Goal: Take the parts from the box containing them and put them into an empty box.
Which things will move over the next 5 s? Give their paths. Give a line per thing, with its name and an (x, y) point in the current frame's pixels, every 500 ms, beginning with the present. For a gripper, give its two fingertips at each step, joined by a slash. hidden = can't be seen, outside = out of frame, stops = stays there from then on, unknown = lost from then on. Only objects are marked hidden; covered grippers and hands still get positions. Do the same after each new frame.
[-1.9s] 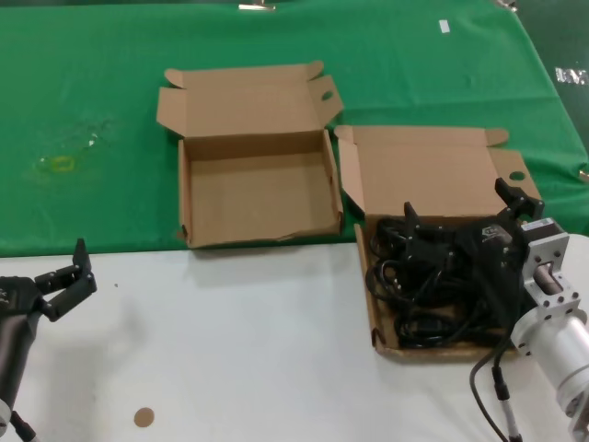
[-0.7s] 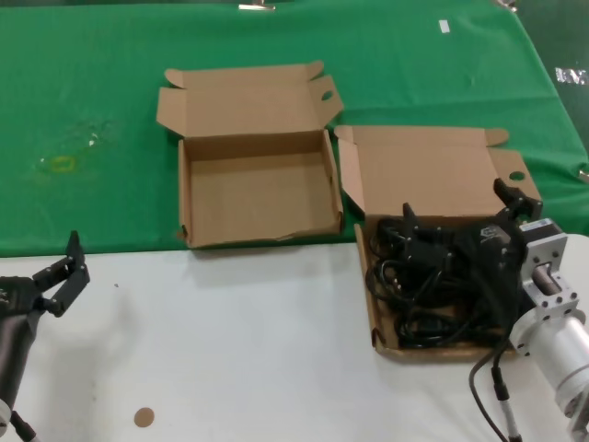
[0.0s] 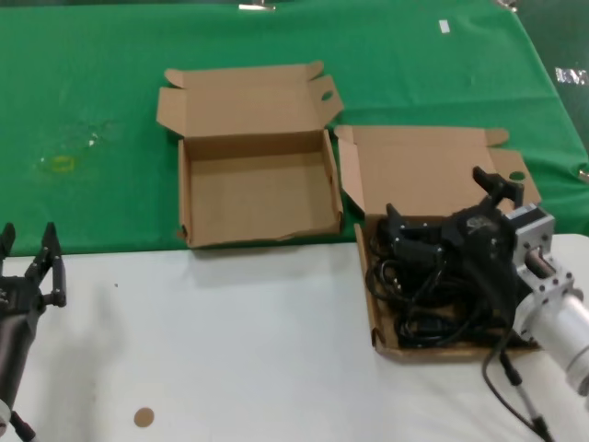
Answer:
bundled black power cord: (429, 263) (429, 263) (429, 263) (429, 263) (429, 263) (428, 263) (419, 257) (378, 226) (337, 194) (289, 166) (252, 158)
robot's left gripper: (14, 232)/(55, 230) (27, 229)/(43, 228) stops
robot's right gripper: (393, 210)/(475, 173) (395, 223)/(448, 148) (449, 271)/(447, 175) (481, 302)/(450, 213) (473, 300)/(442, 220) (456, 285)/(434, 226) (447, 272)/(434, 239) (443, 255)/(438, 240) (395, 195)/(391, 180) (305, 172)/(301, 156) (258, 163)/(254, 149)

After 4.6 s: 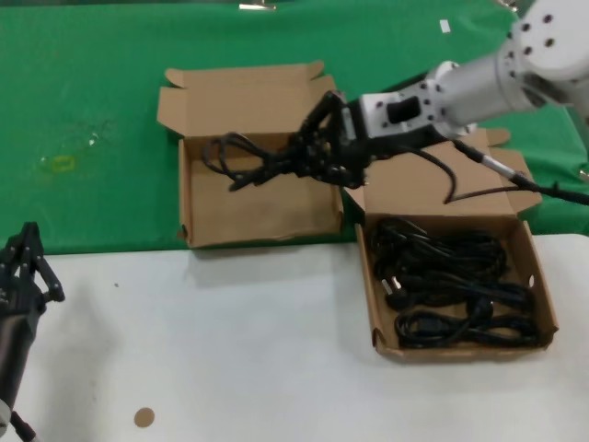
bundled black power cord: (272, 162) (247, 157) (248, 160) (249, 170) (250, 179) (250, 187) stops
robot's left gripper: (32, 229)/(39, 228) (32, 229)/(39, 228) (32, 229)/(39, 228) (32, 229)/(39, 228) (32, 229)/(39, 228) (32, 229)/(39, 228) (30, 229)/(41, 228) (20, 231)/(50, 229) outside/(67, 232) outside/(79, 237) outside/(83, 240)
robot's right gripper: (291, 168)/(287, 153) (256, 163)/(252, 148) (257, 165)/(254, 151) (260, 167)/(256, 150) (262, 170)/(255, 140) (267, 164)/(256, 109) (271, 175)/(258, 95) (257, 188)/(267, 103) (266, 194)/(302, 118) (301, 198)/(360, 137) (357, 204)/(433, 164)

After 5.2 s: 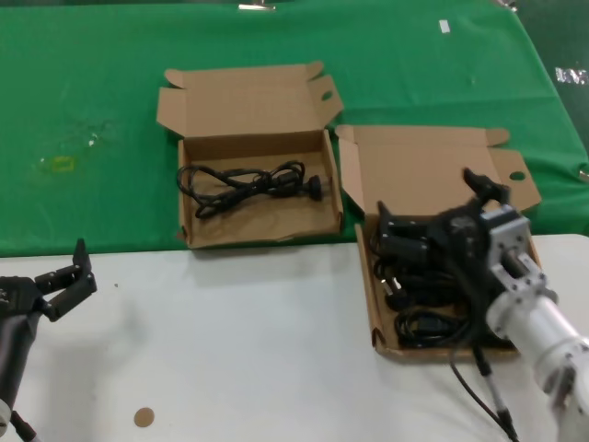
robot's right gripper: (385, 207)/(467, 175) (412, 210)/(499, 187) stops

